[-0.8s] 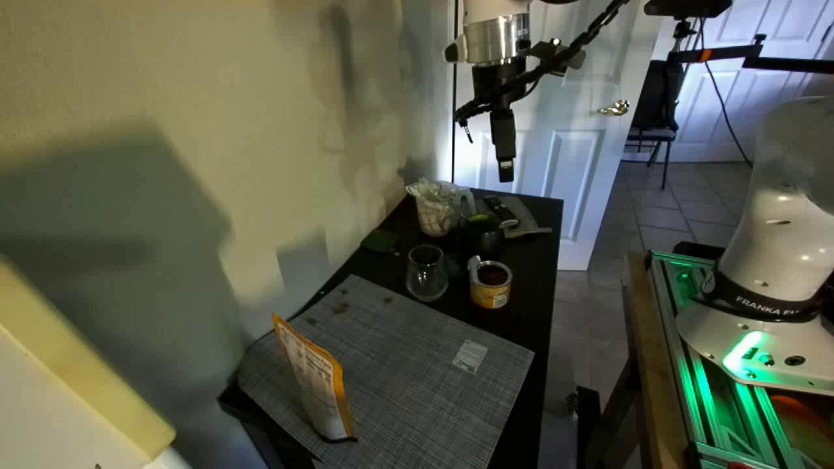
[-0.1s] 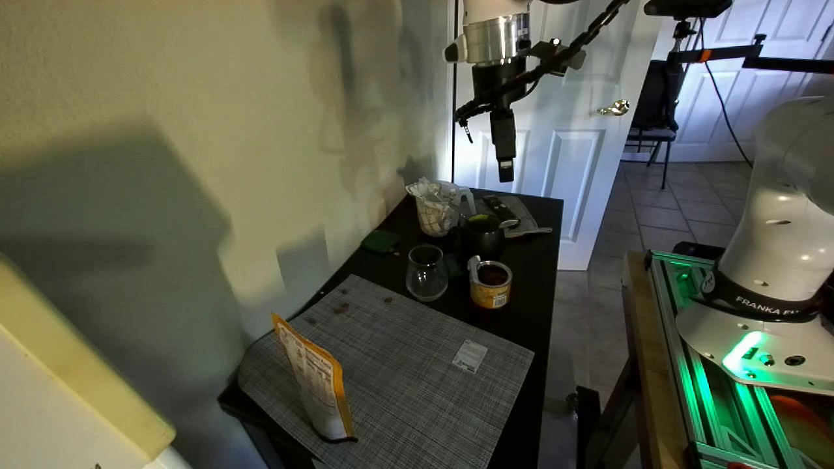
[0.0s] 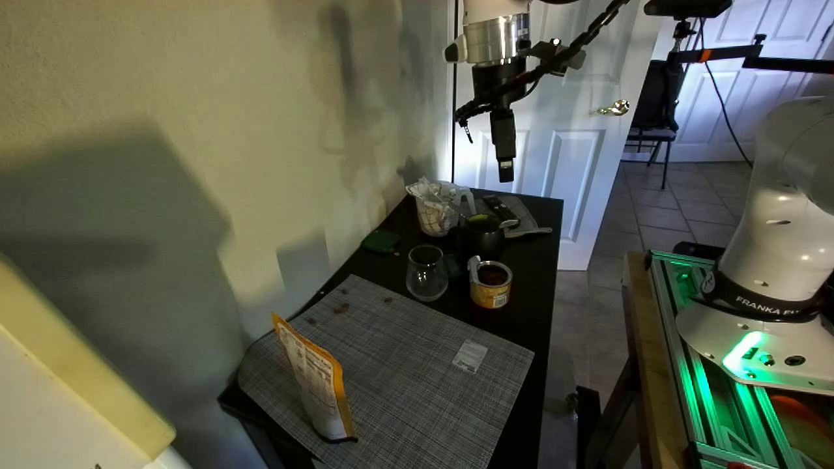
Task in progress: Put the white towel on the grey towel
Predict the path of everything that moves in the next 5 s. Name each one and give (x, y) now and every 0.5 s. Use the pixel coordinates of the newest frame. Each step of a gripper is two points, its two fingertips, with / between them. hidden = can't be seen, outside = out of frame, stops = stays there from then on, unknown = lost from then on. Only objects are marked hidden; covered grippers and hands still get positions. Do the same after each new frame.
gripper: (503, 160)/(507, 180) (504, 160)/(507, 179) (516, 170)/(516, 189) (521, 182)/(517, 199) (489, 151)/(472, 165) (460, 142)/(435, 151) (451, 158)/(423, 162) (435, 181)/(407, 182) (419, 189)/(407, 190) (414, 190)/(411, 190) (415, 177)/(412, 177)

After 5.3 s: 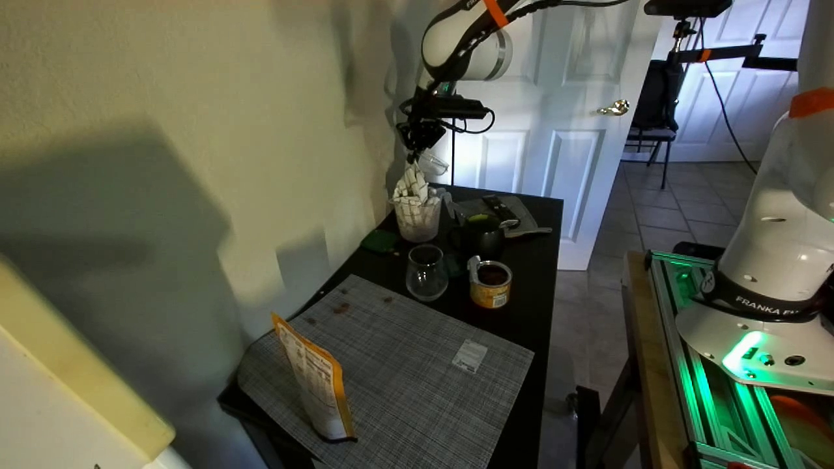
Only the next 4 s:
white checkered towel: (416, 203) (410, 170) (396, 113) (362, 143) (414, 231) (428, 277) (428, 310) (411, 325) (394, 339)
gripper: (414, 162)/(411, 162) (415, 118)/(413, 118) (398, 37)/(395, 37) (366, 40)/(364, 39) (401, 158)/(400, 158) (431, 224)/(432, 224) (417, 233)/(417, 234) (371, 275)/(369, 278) (397, 297)/(385, 308)

